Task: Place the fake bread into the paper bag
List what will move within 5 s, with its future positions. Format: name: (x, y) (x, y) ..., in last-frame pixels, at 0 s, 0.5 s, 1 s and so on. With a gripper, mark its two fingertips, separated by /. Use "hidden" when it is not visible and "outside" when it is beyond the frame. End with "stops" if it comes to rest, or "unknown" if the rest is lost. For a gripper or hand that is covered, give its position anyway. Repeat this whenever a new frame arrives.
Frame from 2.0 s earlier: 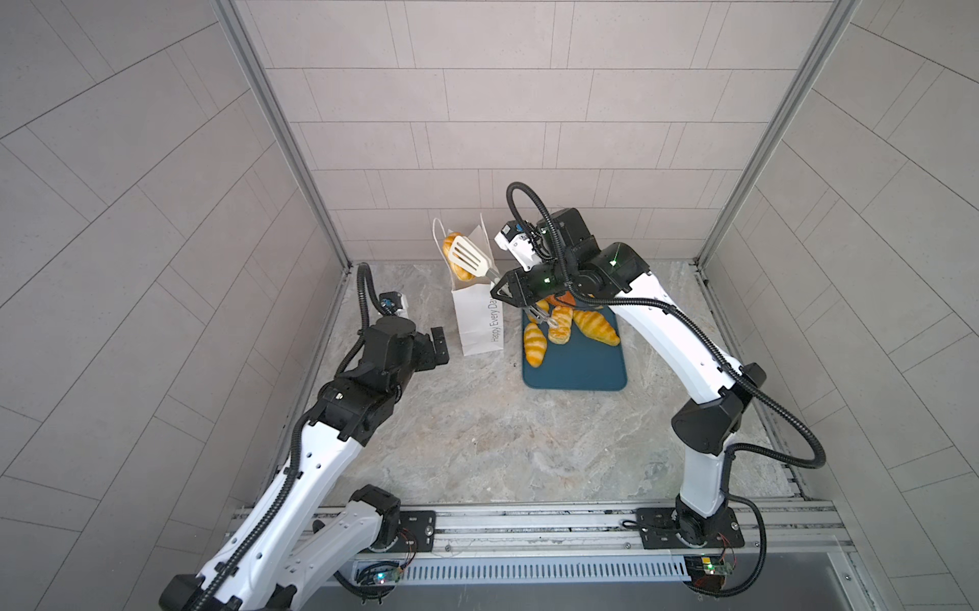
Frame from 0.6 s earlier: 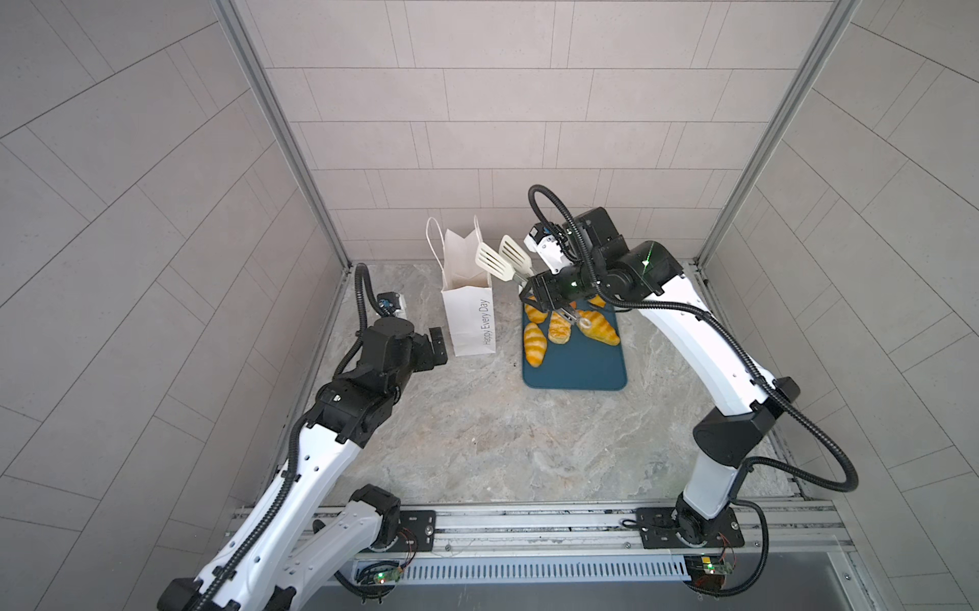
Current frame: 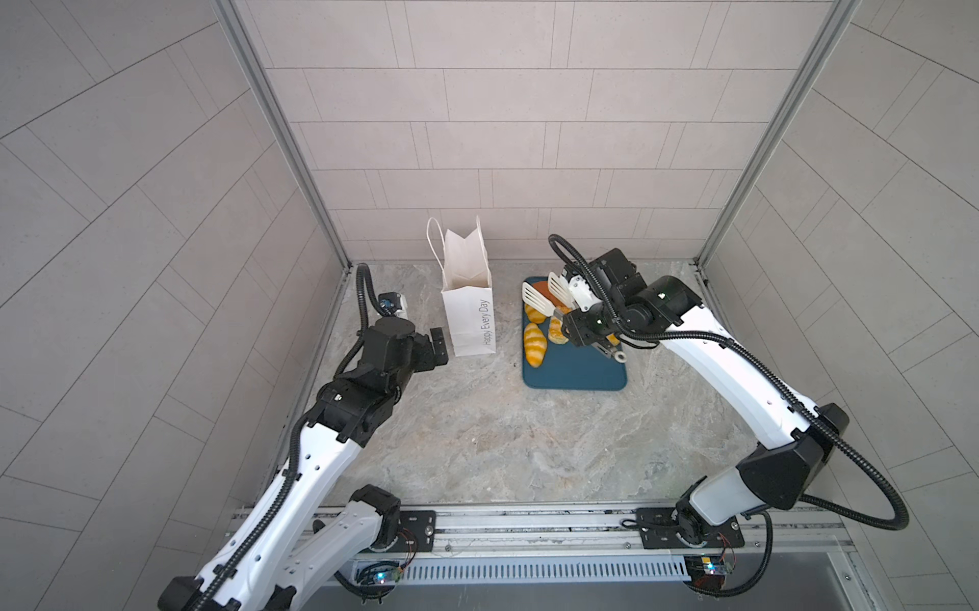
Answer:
tongs with white slotted tips: (572, 318) (589, 334) (606, 347) (623, 350) (623, 348) (620, 346) (624, 350) (624, 350) (617, 342) (619, 345) (623, 349)
left gripper: (421, 335)/(436, 328) (422, 335)/(438, 329) (424, 337)/(441, 331) (432, 339)/(447, 335) (445, 346)/(462, 343) (460, 355)/(480, 353) (475, 361)/(495, 363) (492, 366)/(511, 371) (495, 363)/(514, 366) (497, 358)/(515, 361) (499, 353)/(516, 356)
right gripper: (563, 322)/(581, 310) (580, 338)/(595, 325) (597, 350)/(611, 336) (615, 351)/(628, 338) (615, 350)/(628, 336) (612, 349)/(624, 333) (616, 353)/(629, 338) (616, 353)/(628, 338) (610, 346)/(622, 331) (612, 347)/(623, 335) (615, 349)/(625, 340)

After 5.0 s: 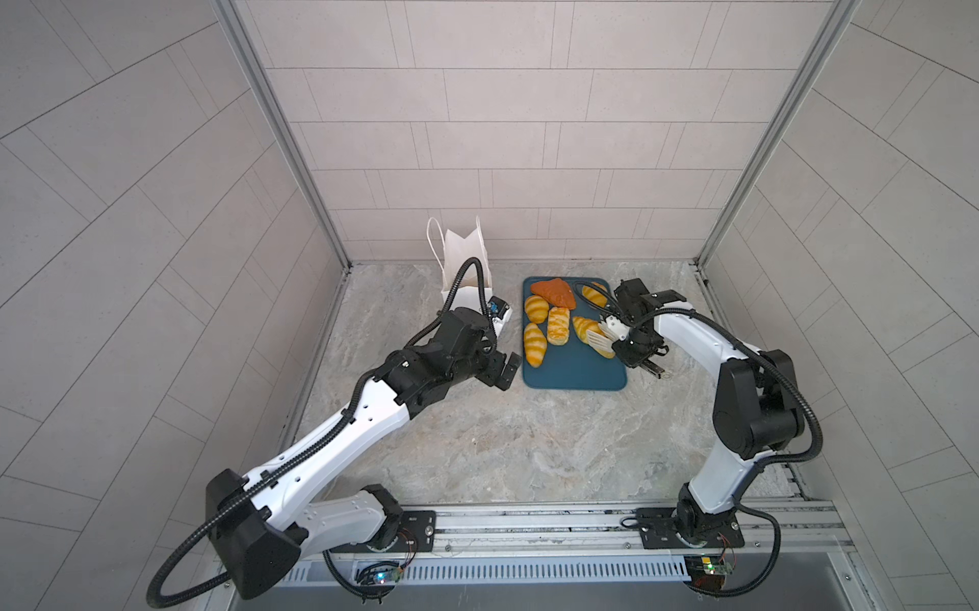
long yellow croissant: (593, 336) (596, 327) (586, 321) (565, 315) (531, 304) (490, 290) (467, 271) (457, 249) (459, 247) (462, 249) hidden
tongs with white slotted tips: (623, 350) (626, 346) (619, 344) (601, 343) (574, 337) (541, 325) (515, 306) (498, 284) stops
left gripper: (499, 353)/(516, 356) (497, 348)/(515, 350) (490, 343)/(508, 344) (472, 338)/(490, 335) (443, 331)/(461, 326) (432, 331)/(450, 324) (432, 333)/(451, 327) (430, 333)/(448, 327) (432, 332)/(451, 327) (436, 331)/(456, 327) (438, 330)/(458, 326)
right gripper: (615, 350)/(624, 341) (619, 346)/(628, 337) (614, 346)/(623, 337) (596, 346)/(605, 337) (568, 340)/(577, 331) (535, 328)/(544, 319) (510, 311)/(519, 302) (493, 289)/(503, 280) stops

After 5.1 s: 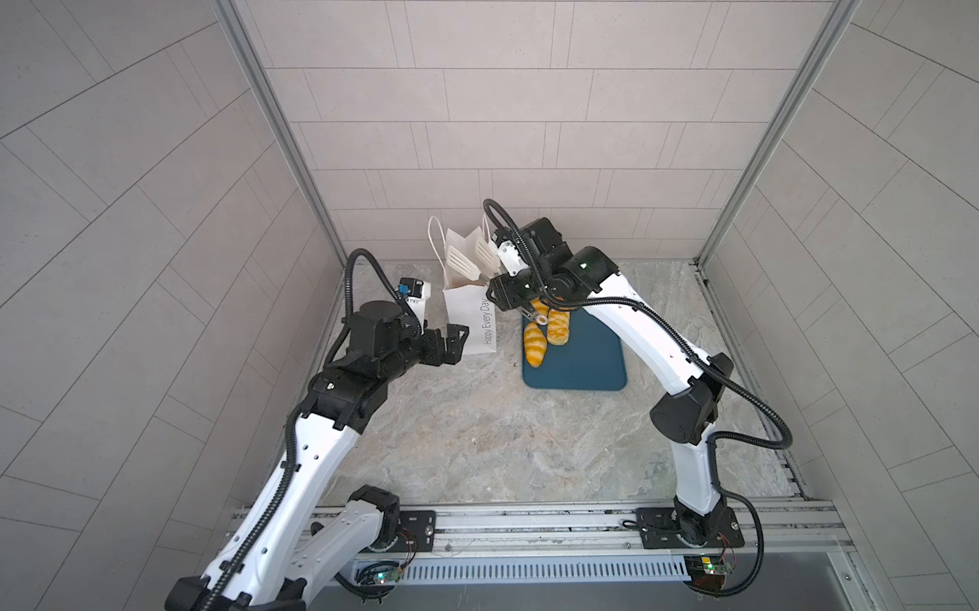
tongs with white slotted tips: (497, 281) (527, 285) (571, 318) (577, 341) (569, 353) (568, 353) (580, 350) (586, 350) (577, 349) stops
left gripper: (439, 330)/(459, 325) (443, 332)/(463, 328) (457, 336)/(477, 335) (465, 342)/(485, 340) (465, 345)/(485, 344) (462, 345)/(482, 344) (462, 345)/(482, 344) (465, 347)/(485, 345) stops
right gripper: (488, 287)/(506, 275) (518, 290)/(536, 279) (561, 322)/(580, 312) (568, 345)/(586, 335) (559, 354)/(577, 345) (557, 355)/(576, 346) (570, 352)/(588, 343) (576, 351)/(594, 342) (566, 350)/(584, 341) stops

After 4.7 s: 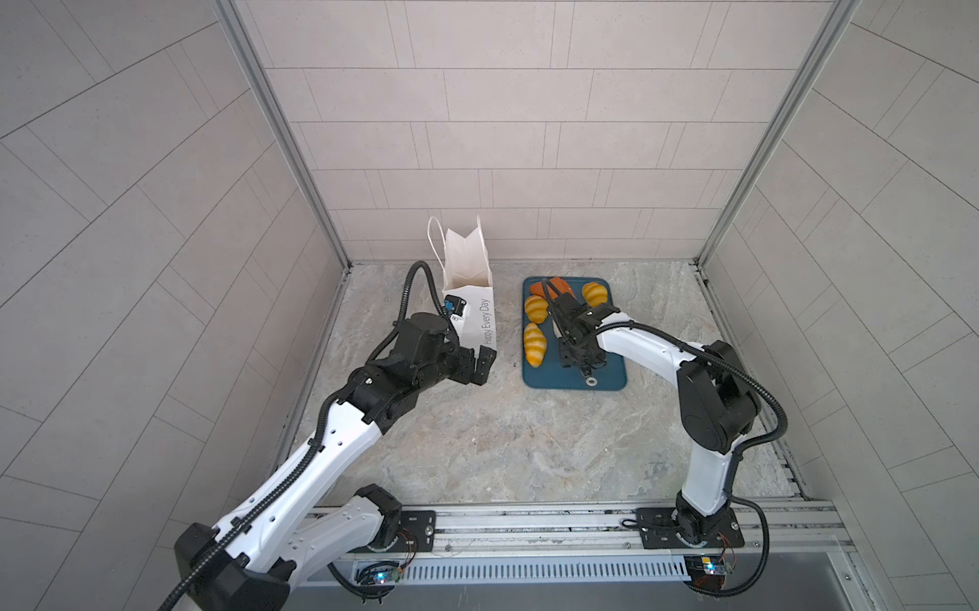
rectangular glazed bread: (561, 316) (561, 317) (563, 318) (560, 316) (544, 308) (523, 302) (500, 289) (476, 269) (467, 254) (465, 251) hidden
tongs with white slotted tips: (572, 344) (573, 347) (577, 349) (581, 348) (573, 345) (559, 343) (542, 336) (519, 321) (503, 299) (497, 292) (497, 290)
left gripper: (470, 348)/(489, 348) (471, 348)/(489, 348) (472, 348)/(490, 348) (470, 343)/(489, 342) (459, 336)/(478, 333) (440, 331)/(459, 326) (430, 329)/(448, 323) (433, 330)/(451, 325) stops
right gripper: (561, 345)/(580, 336) (564, 346)/(579, 339) (570, 348)/(582, 341) (574, 349)/(586, 341) (567, 347)/(579, 339) (554, 347)/(565, 338) (538, 341)/(548, 332) (515, 325)/(526, 316) (499, 304)/(509, 296) (491, 296)/(503, 289) (489, 296)/(508, 286)

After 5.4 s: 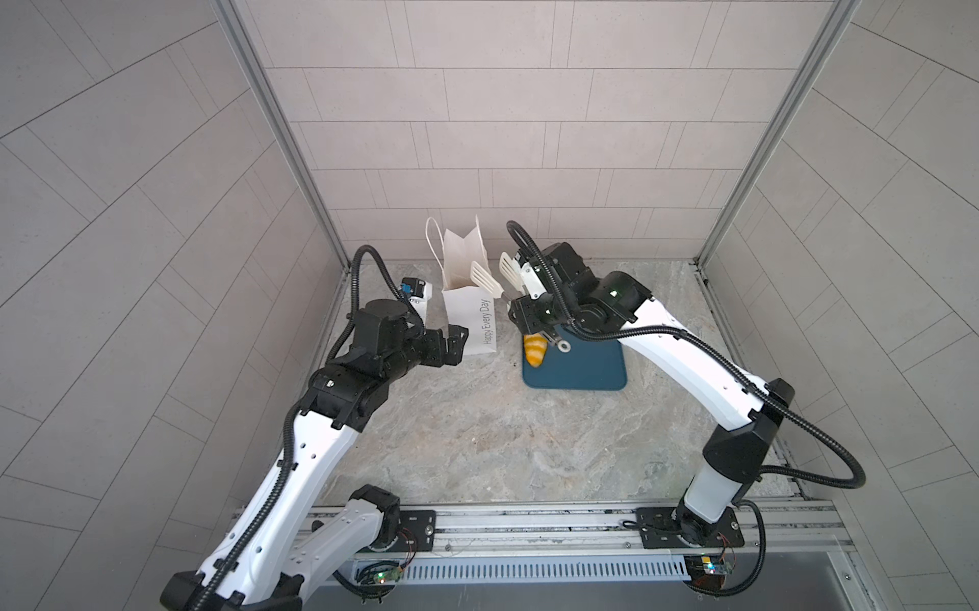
tongs with white slotted tips: (519, 302) (560, 331) (557, 364) (555, 372) (567, 372) (573, 370) (571, 368) (567, 362) (564, 359) (569, 359) (577, 359)
left gripper: (439, 331)/(457, 327) (445, 335)/(465, 330) (445, 335)/(465, 330) (449, 339)/(469, 336) (462, 344)/(480, 344) (467, 347)/(486, 347) stops
right gripper: (509, 307)/(528, 296) (551, 336)/(569, 325) (548, 368)/(566, 357) (545, 374)/(563, 363) (556, 372)/(575, 361) (562, 372)/(581, 360) (560, 371)/(579, 359) (556, 365)/(574, 353) (553, 360)/(570, 350) (559, 359)/(571, 350) (568, 360)/(578, 351)

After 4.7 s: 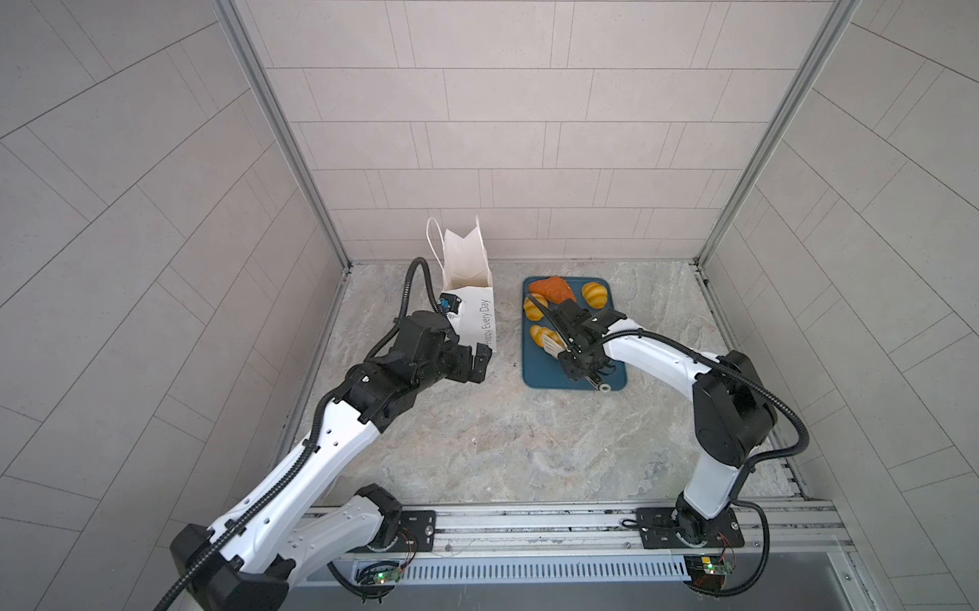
striped oval bread loaf: (548, 339) (551, 336) (541, 322) (517, 305) (491, 288) (466, 267) (461, 256) (459, 251) hidden hidden hidden
tongs with white slotted tips: (574, 359) (580, 359) (574, 352) (560, 343) (541, 331) (512, 310) (501, 295) (497, 289) (504, 290) (531, 297) (574, 313)
left gripper: (467, 347)/(485, 345) (474, 350)/(494, 350) (468, 345)/(488, 344) (455, 341)/(475, 338) (438, 338)/(457, 333) (436, 337)/(455, 333) (434, 336)/(453, 332) (437, 336)/(457, 331) (441, 334)/(460, 330) (450, 334)/(470, 331) (470, 335)/(490, 335)
right gripper: (563, 359)/(574, 350) (571, 360)/(581, 351) (569, 354)/(579, 345) (555, 346)/(566, 337) (535, 335)/(546, 326) (507, 315)/(518, 306) (496, 300)/(507, 291) (490, 293)/(503, 284) (495, 294)/(512, 284) (522, 303)/(541, 291) (565, 319)/(583, 307)

